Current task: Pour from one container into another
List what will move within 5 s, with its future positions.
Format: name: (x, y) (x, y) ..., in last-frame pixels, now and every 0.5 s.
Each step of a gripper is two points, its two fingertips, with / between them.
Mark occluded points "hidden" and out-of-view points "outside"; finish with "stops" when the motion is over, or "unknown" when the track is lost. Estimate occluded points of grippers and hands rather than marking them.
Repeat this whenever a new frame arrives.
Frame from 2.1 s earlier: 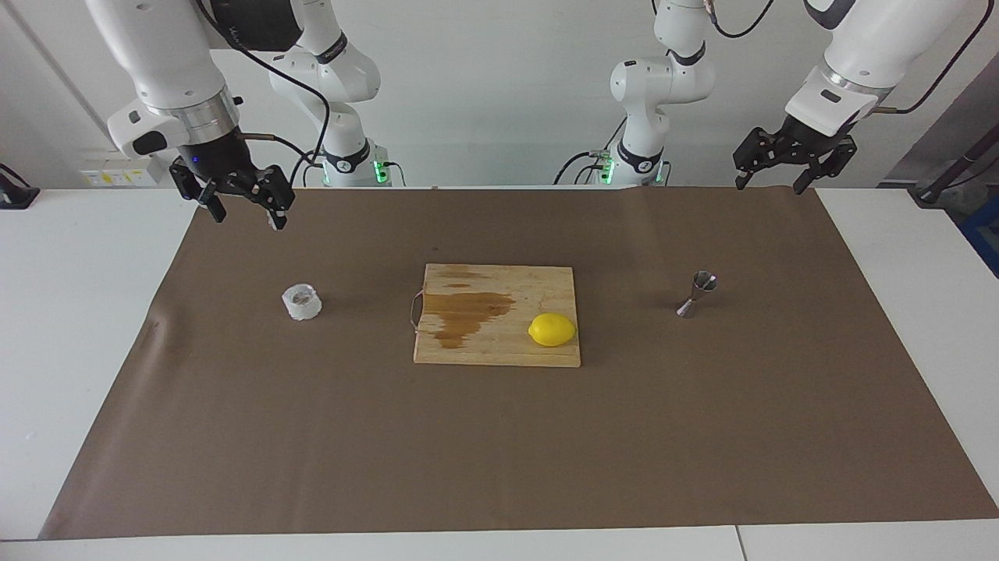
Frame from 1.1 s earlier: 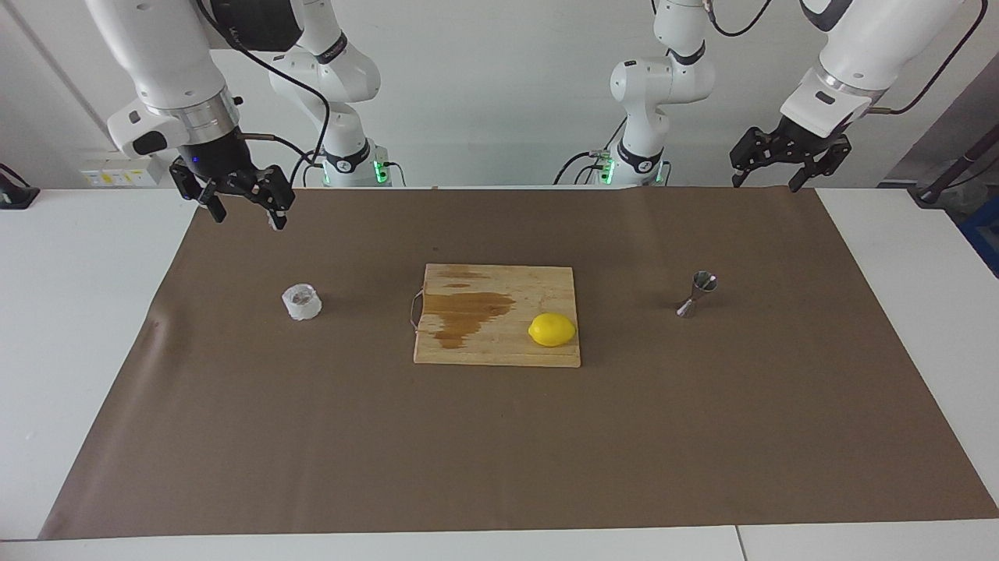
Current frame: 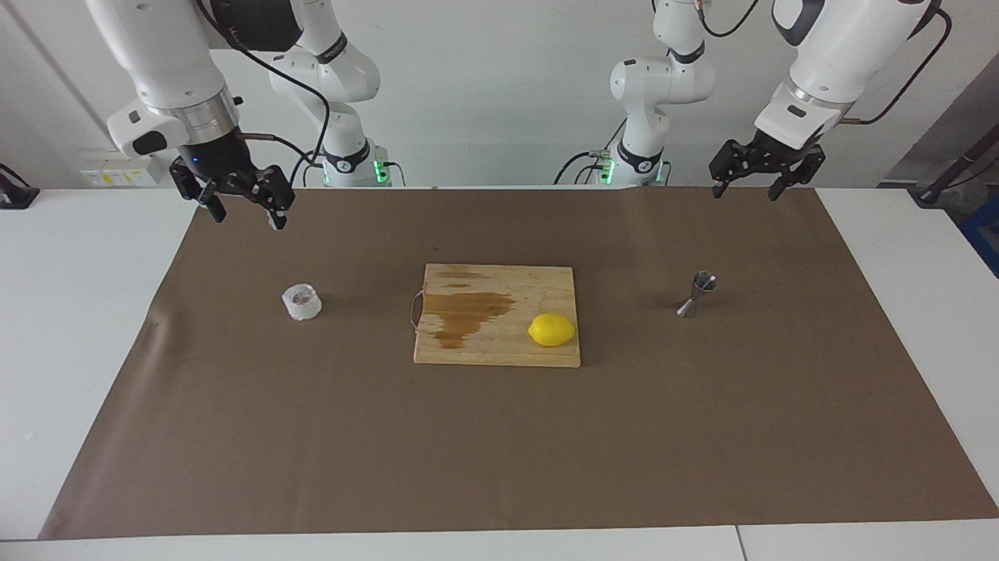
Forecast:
robot's left gripper: (719, 194)/(769, 196) (702, 210)/(738, 207) (689, 226)/(714, 210) (683, 234)/(697, 205) (698, 254)/(704, 218) (717, 273)/(715, 236) (718, 284)/(714, 247) (718, 299)/(714, 262) (714, 304)/(709, 268) stops

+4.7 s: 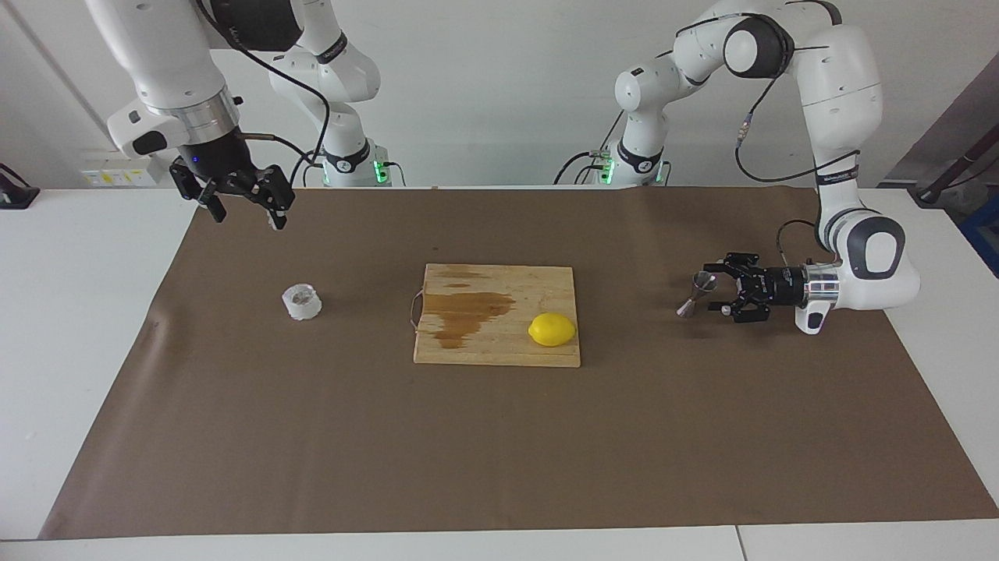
metal jigger: (696, 295) (696, 295) (696, 295) (696, 296) (695, 295) (690, 294) (656, 284) (610, 270) (523, 276) (471, 285) (469, 292)
robot's left gripper: (710, 304)/(705, 269) (709, 302)/(704, 271) (704, 297)/(701, 277) (704, 296)/(702, 278) (704, 296)/(701, 278) (693, 291)/(691, 274) (644, 274)/(643, 255) (579, 272)/(577, 252) (506, 284)/(501, 262) (469, 284)/(463, 264) (473, 294)/(467, 275)

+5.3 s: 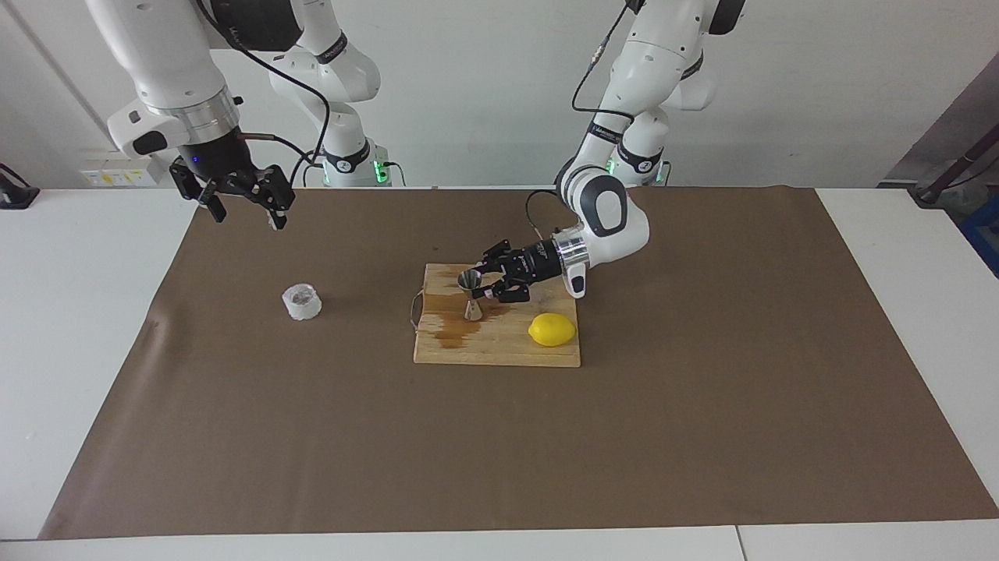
robot's left gripper: (474, 295)/(468, 277) (476, 294)/(470, 278) (478, 295)/(471, 276) (487, 301)/(477, 269) (485, 284)/(475, 249) (516, 282)/(511, 252) (547, 265)/(562, 246) (591, 218)/(623, 209) (630, 203)/(672, 200) (692, 206)/(735, 198) (740, 190)/(786, 182)
robot's right gripper: (224, 218)/(280, 224) (224, 218)/(280, 224) (224, 218)/(280, 224) (224, 218)/(280, 224) (221, 224)/(280, 222) (227, 248)/(283, 226) (255, 277)/(289, 240) (278, 291)/(296, 253) (287, 303)/(299, 268) (294, 316)/(304, 281) (301, 320)/(311, 286)

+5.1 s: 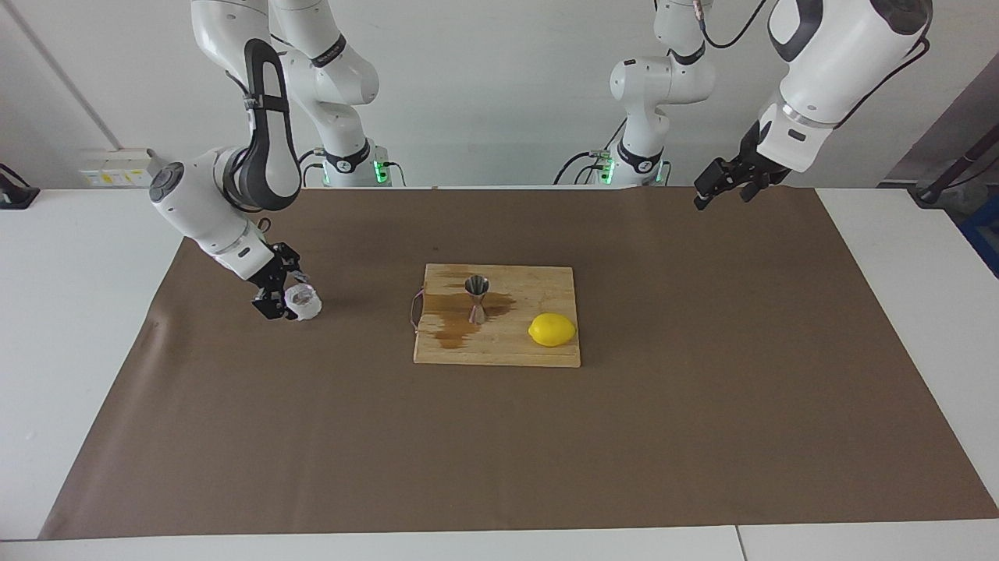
small white cup: (301, 302) (302, 302) (310, 297) (334, 285) (373, 268) (418, 274) (446, 284) stops
robot's right gripper: (301, 320)/(311, 286) (304, 318)/(311, 289) (308, 313)/(312, 295) (336, 300)/(343, 281) (380, 283)/(390, 263) (431, 289)/(440, 271) (444, 299)/(448, 282) (448, 301)/(447, 285) (452, 300)/(448, 285) stops

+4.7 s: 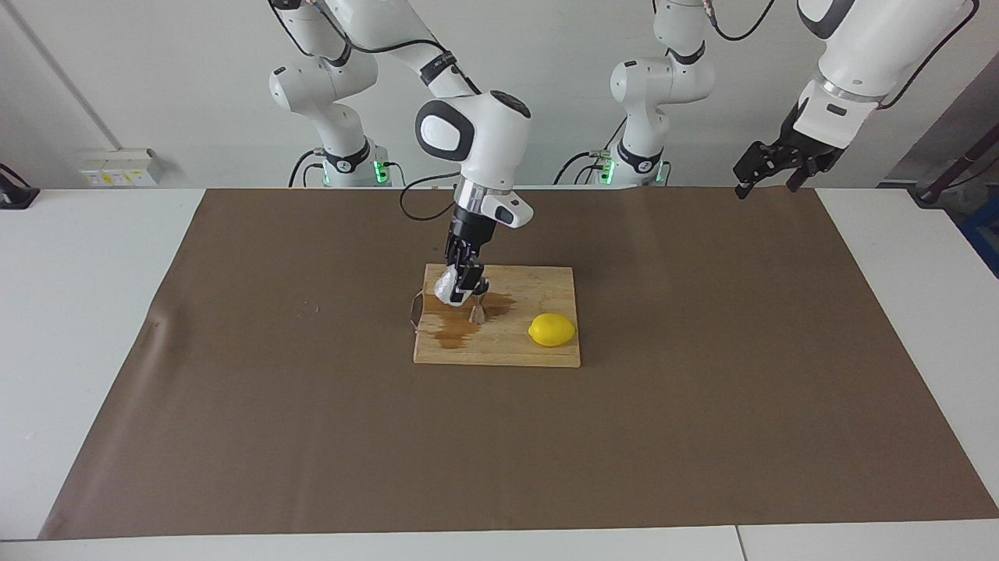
small white cup: (453, 287) (454, 287) (460, 282) (463, 282) (416, 300) (360, 318) (334, 322) (313, 320) stops
robot's right gripper: (456, 301)/(450, 287) (457, 300)/(451, 287) (463, 296)/(459, 282) (451, 300)/(451, 285) (414, 316)/(415, 297) (353, 337)/(356, 317) (324, 338)/(327, 320) (301, 333)/(311, 300) (261, 329)/(292, 293) (243, 323)/(297, 297) (222, 291)/(281, 285)

